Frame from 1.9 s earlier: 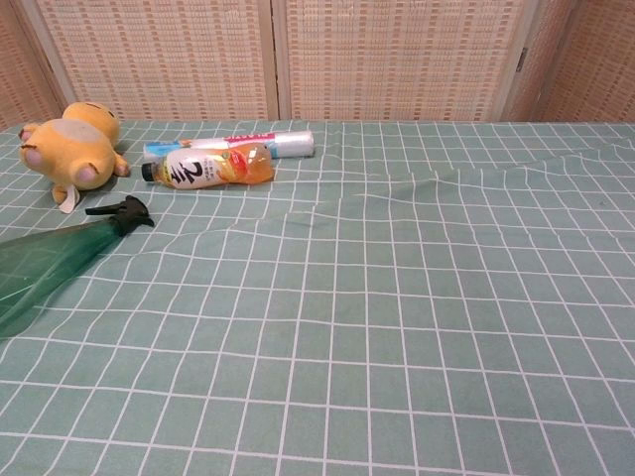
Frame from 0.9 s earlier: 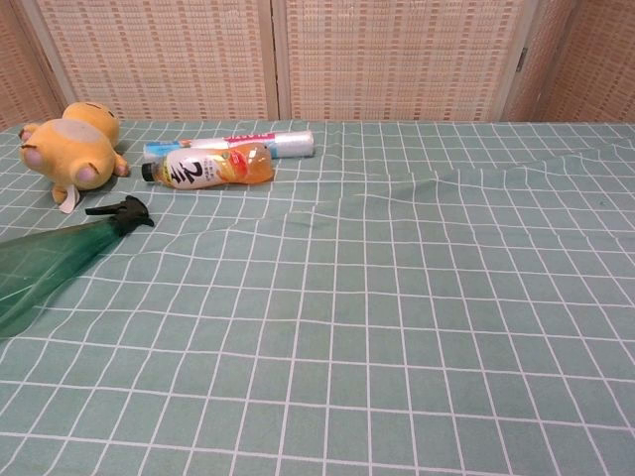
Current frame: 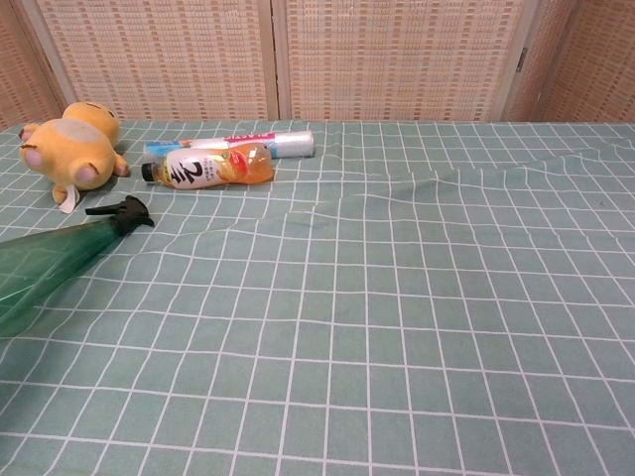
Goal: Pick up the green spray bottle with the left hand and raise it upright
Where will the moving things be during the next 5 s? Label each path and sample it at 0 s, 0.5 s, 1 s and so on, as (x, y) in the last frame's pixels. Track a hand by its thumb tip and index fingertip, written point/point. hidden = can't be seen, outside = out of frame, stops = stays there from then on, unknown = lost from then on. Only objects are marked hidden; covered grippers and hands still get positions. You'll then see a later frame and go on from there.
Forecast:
left robot hand: outside (83, 177)/(100, 84) (84, 170)/(103, 97) (131, 185)/(137, 120) (119, 191)/(109, 125) (117, 211)/(98, 150) (111, 218)/(84, 163) (103, 227)/(74, 181) (105, 237)/(75, 196) (103, 246)/(75, 210) (102, 247)/(77, 213)

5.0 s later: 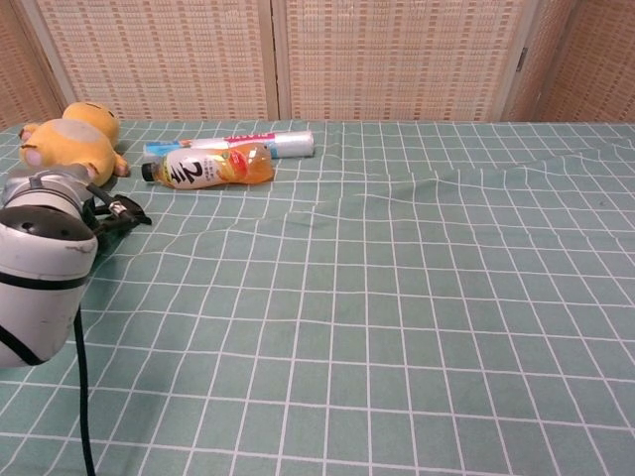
green spray bottle: (40, 266) (65, 261) (80, 203) (108, 162) (134, 131) (109, 114) (98, 118) (98, 133) (97, 145) (94, 155) (83, 158)
left robot hand: (102, 247)/(77, 213) (131, 209)/(109, 164) (119, 139)/(98, 100) (113, 93)/(82, 52) (116, 51)/(81, 17) (92, 48)/(58, 20) (83, 59)/(50, 35) (83, 77)/(50, 53) (80, 91)/(48, 68) (76, 101)/(44, 81) (61, 102)/(30, 84)

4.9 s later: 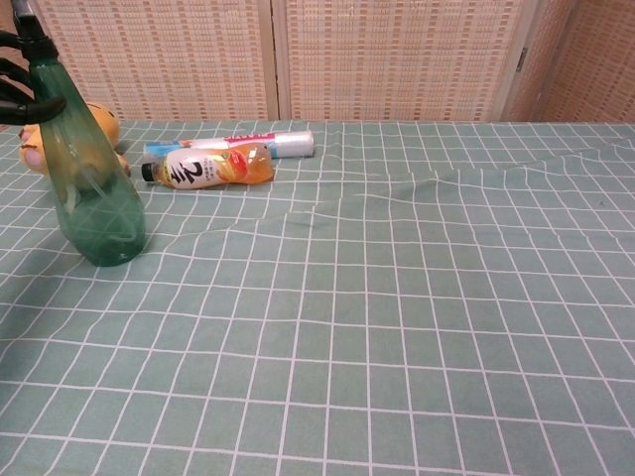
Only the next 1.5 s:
green spray bottle: (87, 157) (66, 164) (70, 163) (72, 162)
left robot hand: (65, 102)/(35, 83) (44, 99)/(10, 87) outside outside

